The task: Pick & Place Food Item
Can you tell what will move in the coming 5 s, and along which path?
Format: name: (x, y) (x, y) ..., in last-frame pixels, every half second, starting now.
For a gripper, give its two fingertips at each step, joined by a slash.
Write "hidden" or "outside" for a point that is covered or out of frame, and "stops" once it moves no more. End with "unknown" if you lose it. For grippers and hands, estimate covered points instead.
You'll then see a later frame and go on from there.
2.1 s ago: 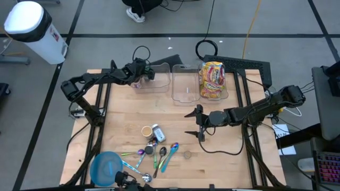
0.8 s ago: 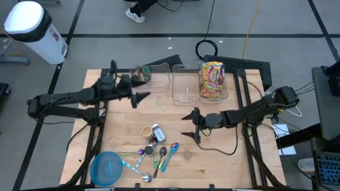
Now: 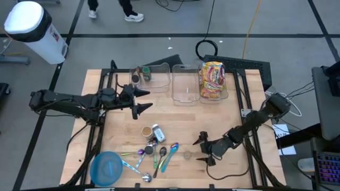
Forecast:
small glass spice jar: (188, 155) (187, 153) (187, 151) (188, 142) (188, 131) (189, 130) (189, 130) (189, 130) (188, 130) (185, 132) (185, 132)
robot's left gripper: (150, 93)/(153, 104) (159, 96)/(160, 107) (159, 95)/(160, 106) (163, 102)/(163, 113) (164, 103)/(164, 114) (164, 103)/(164, 115) (164, 104)/(164, 115) (164, 103)/(164, 115) (164, 103)/(164, 115) (165, 116)/(163, 129) (166, 118)/(164, 132)
robot's right gripper: (196, 159)/(193, 146) (189, 158)/(186, 146) (185, 157)/(183, 150) (186, 147)/(185, 141) (185, 134)/(185, 127) (187, 135)/(187, 126) (198, 132)/(199, 124) (193, 135)/(194, 126) (190, 135)/(191, 128) (190, 133)/(190, 130) (187, 138)/(187, 129)

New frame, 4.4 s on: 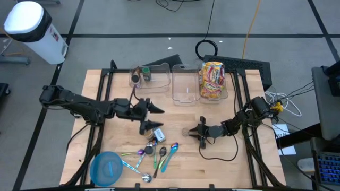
small glass spice jar: (185, 132) (185, 132) (185, 133) (184, 132) (184, 132) (184, 132) (184, 132) (184, 132) (185, 131) (180, 118) (164, 92)
robot's left gripper: (165, 112)/(164, 124) (166, 119)/(164, 132) (166, 118)/(164, 132) (166, 118)/(164, 132) (173, 125)/(173, 138) (184, 127)/(183, 139) (184, 122)/(184, 134) (185, 125)/(184, 136) (185, 126)/(185, 132) (185, 115)/(185, 121) (163, 79)/(166, 85)
robot's right gripper: (189, 134)/(190, 130) (188, 137)/(188, 130) (184, 137)/(185, 128) stops

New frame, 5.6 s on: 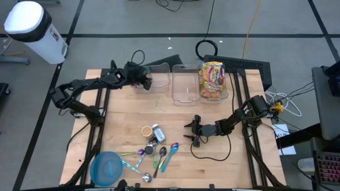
white-capped shaker bottle: (158, 133) (158, 133) (158, 133) (158, 133) (158, 133) (158, 133) (158, 133) (158, 133) (158, 133) (163, 130) (166, 129)
robot's left gripper: (147, 77)/(151, 80) (144, 79)/(148, 81) (143, 78)/(147, 81) (141, 79)/(147, 83) (146, 77)/(152, 81) (153, 83)/(157, 89) (147, 103)/(145, 113) (142, 104)/(141, 113) stops
robot's right gripper: (183, 135)/(184, 127) (183, 135)/(184, 127) (183, 135)/(184, 127) (183, 135)/(184, 127) (183, 135)/(184, 127) (183, 136)/(184, 127) (178, 144)/(177, 136) (163, 140)/(165, 131) (160, 137)/(163, 129) (168, 133)/(171, 125) (170, 133)/(173, 125)

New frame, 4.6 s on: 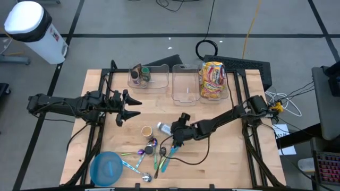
white-capped shaker bottle: (166, 129) (166, 128) (166, 132) (166, 132) (165, 132) (165, 132) (168, 129) (184, 122) (189, 126) (189, 128) (180, 128)
robot's left gripper: (142, 104)/(141, 113) (142, 104)/(141, 113) (142, 103)/(141, 113) (142, 104)/(141, 113) (143, 104)/(142, 113) (143, 104)/(142, 113) (143, 103)/(142, 112) (155, 110)/(152, 121) (171, 116)/(169, 127) (189, 126)/(186, 138) (190, 125)/(189, 135)
robot's right gripper: (171, 131)/(174, 123) (169, 134)/(172, 126) (173, 136)/(175, 126) (172, 137)/(173, 126) (168, 137)/(168, 126) (169, 136)/(169, 127) (172, 133)/(173, 126) (187, 126)/(188, 118) (192, 131)/(191, 122) (191, 132)/(190, 124) (184, 130)/(185, 122)

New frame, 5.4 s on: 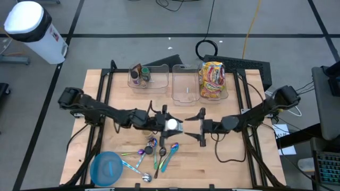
robot's left gripper: (183, 124)/(183, 133) (185, 125)/(185, 134) (186, 125)/(186, 133) (177, 117)/(177, 134) (175, 121)/(174, 133) (176, 118)/(176, 131) (176, 118)/(176, 131) (175, 118)/(175, 132) (174, 117)/(174, 131) (174, 115)/(173, 129) (176, 119)/(175, 133)
robot's right gripper: (185, 132)/(185, 120) (179, 137)/(179, 123) (176, 135)/(176, 128) (176, 131)/(176, 123) stops

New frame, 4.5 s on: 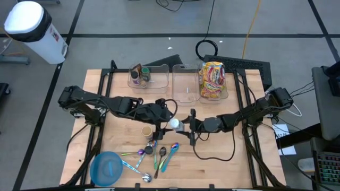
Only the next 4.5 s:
white-capped shaker bottle: (177, 125) (177, 126) (176, 126) (172, 122) (154, 88) (154, 75) (153, 74) hidden hidden hidden
robot's left gripper: (174, 115)/(173, 129) (176, 119)/(175, 133) (178, 118)/(177, 132) (175, 118)/(175, 126) (152, 81)/(157, 88) (152, 73)/(157, 77) (153, 77)/(157, 81) (144, 80)/(149, 83) stops

